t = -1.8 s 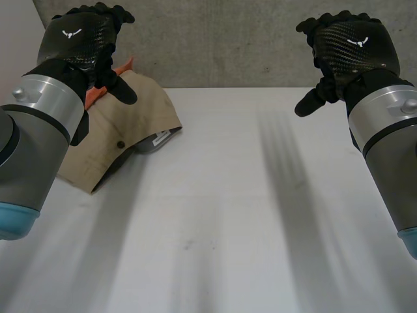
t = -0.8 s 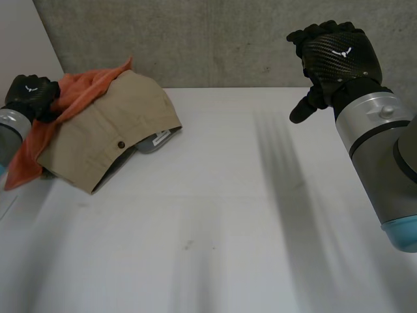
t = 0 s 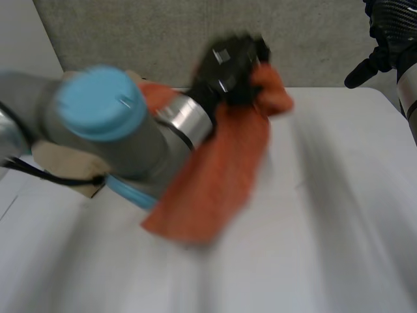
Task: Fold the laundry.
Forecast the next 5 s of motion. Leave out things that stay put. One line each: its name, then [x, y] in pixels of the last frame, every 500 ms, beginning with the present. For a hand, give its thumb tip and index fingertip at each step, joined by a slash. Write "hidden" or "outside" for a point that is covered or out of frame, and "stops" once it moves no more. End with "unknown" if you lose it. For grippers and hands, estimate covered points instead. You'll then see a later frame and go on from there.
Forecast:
orange towel: [210, 151] [230, 185] [242, 205] [242, 205] [242, 205] [238, 195] [263, 158] [293, 104] [275, 157] [267, 177] [267, 178]
khaki shorts: [103, 128] [103, 128] [89, 121] [71, 115] [75, 119] stops
left robot hand: [259, 90]/[267, 59] [175, 119]/[189, 75] [109, 130]/[117, 85] [88, 119]/[87, 77] [128, 151]/[140, 101] [151, 169]/[171, 115] [168, 161]/[188, 110] [188, 172]/[199, 155] [176, 182]/[190, 145] [166, 184]/[181, 140] [159, 180]/[174, 135]
right robot hand: [349, 84]/[355, 0] [309, 169]/[289, 106] [289, 231]/[254, 178] [299, 235]/[267, 181] [308, 257]/[276, 197] [310, 240]/[284, 193] [298, 108]/[287, 88] [345, 13]/[332, 0] [358, 113]/[351, 73] [345, 178]/[331, 135] [319, 205]/[299, 178]

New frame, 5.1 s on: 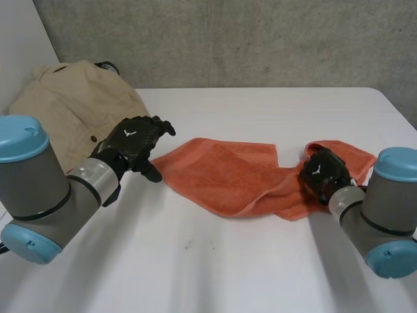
orange towel: [267, 179] [287, 168] [301, 124] [272, 157] [246, 180] [229, 164] [210, 149] [203, 149] [237, 146] [189, 39] [227, 122]
left robot hand: [158, 179]/[174, 134] [160, 189]/[179, 135] [189, 193]/[194, 160] [166, 161]/[171, 138] [146, 132]/[152, 117] [140, 115]/[146, 94] [132, 100]/[137, 74] [120, 106]/[125, 80] [125, 130]/[130, 114] [101, 21]/[103, 5] [119, 115]/[126, 98]
right robot hand: [317, 198]/[302, 179] [347, 128]/[337, 111] [362, 18]/[352, 5] [362, 77]/[352, 63] [354, 126]/[343, 109] [317, 137]/[296, 103] [288, 134]/[263, 93] [303, 98]/[291, 79] [353, 120]/[334, 98] [356, 37]/[352, 13] [348, 143]/[336, 116]

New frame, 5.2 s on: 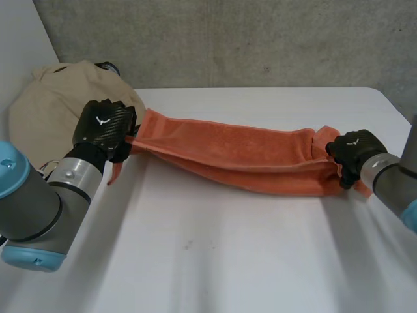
orange towel: [242, 155] [248, 138] [242, 170] [236, 48] [238, 119] [245, 158] [254, 175] stops
left robot hand: [126, 153]/[135, 135] [109, 132]/[115, 114] [121, 138]/[129, 124] [102, 32]/[106, 25] [121, 142]/[131, 124] [139, 164]/[151, 146] [154, 150]/[166, 134] [146, 159]/[165, 130] [138, 168]/[165, 125] [138, 171]/[165, 121] [140, 171]/[166, 117]
right robot hand: [345, 185]/[330, 156] [392, 132]/[379, 112] [393, 149]/[377, 133] outside [367, 172]/[355, 155] [363, 163]/[353, 147] [358, 153]/[349, 137] [361, 172]/[347, 140] [363, 191]/[345, 144] [368, 197]/[350, 153] [374, 200]/[358, 164]

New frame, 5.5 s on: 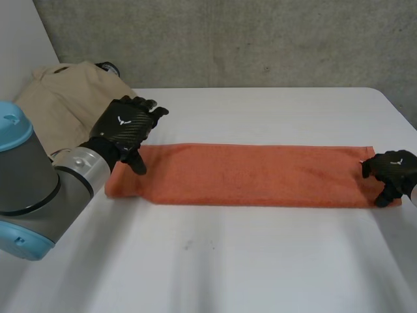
orange towel: [255, 175] [293, 183] [262, 183] [254, 183] [254, 183] [254, 183] [256, 183] [261, 187] [248, 189] [245, 190] [247, 184]
left robot hand: [142, 171]/[167, 112] [139, 169]/[164, 107] [140, 170]/[166, 107] [205, 179]/[237, 118] [222, 182]/[243, 131] [207, 169]/[226, 117] [216, 183]/[236, 133] [170, 177]/[184, 121] [173, 160]/[187, 97] [207, 188]/[217, 131] [226, 209]/[242, 154]
right robot hand: [379, 203]/[365, 175] [404, 160]/[388, 135] [253, 197]/[220, 161] [296, 211]/[271, 161] [314, 209]/[297, 171] [314, 209]/[297, 175] [320, 209]/[303, 177] [312, 210]/[293, 181] [235, 205]/[208, 162] [269, 196]/[253, 141] [277, 203]/[265, 158]

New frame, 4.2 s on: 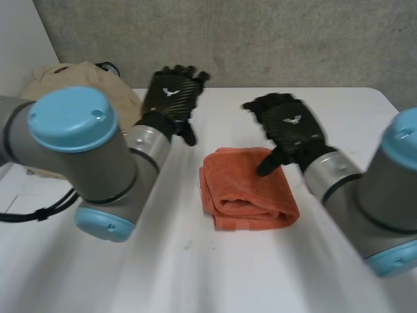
orange towel: [248, 189] [244, 190] [249, 179] [255, 168] [314, 130] [386, 125] [388, 133] stops
khaki shorts: [75, 119] [75, 119] [75, 119] [75, 119] [75, 119] [75, 119] [75, 119] [87, 110] [126, 121] [246, 190] [242, 189]
left robot hand: [192, 143]/[208, 77] [218, 218]/[223, 168] [231, 202]/[255, 144] [245, 186]/[286, 121] [252, 166]/[305, 93] [256, 162]/[310, 85] [229, 125]/[265, 44] [163, 95]/[183, 47] [141, 92]/[150, 67] [242, 171]/[262, 129] [147, 165]/[165, 125]
right robot hand: [261, 172]/[244, 106] [274, 213]/[259, 164] [279, 196]/[269, 154] [284, 179]/[278, 143] [331, 135]/[337, 108] [399, 136]/[411, 104] [394, 119]/[391, 63] [351, 171]/[331, 115] [326, 206]/[297, 149] [364, 182]/[355, 118] [334, 232]/[314, 163]

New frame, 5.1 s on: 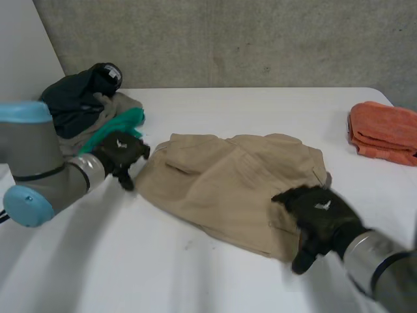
khaki shorts: [242, 189] [242, 189] [240, 172] [249, 83] [245, 74] [212, 122] [216, 196] [215, 211] [213, 211] [212, 211] [210, 209]
left robot hand: [130, 188]/[147, 156] [145, 190]/[157, 175] [143, 149]/[155, 132] [81, 20]/[99, 9] outside [134, 153]/[144, 124] [134, 285]/[170, 221] [133, 258]/[165, 202] [133, 192]/[152, 155] [155, 164]/[170, 141] [156, 155]/[166, 138]
right robot hand: [298, 270]/[274, 199] [282, 254]/[274, 222] [310, 202]/[296, 169] [401, 34]/[394, 1] outside [294, 117]/[282, 93] [319, 219]/[292, 189] [319, 243]/[292, 210] [314, 246]/[288, 213] [311, 248]/[286, 214] [311, 248]/[285, 214]

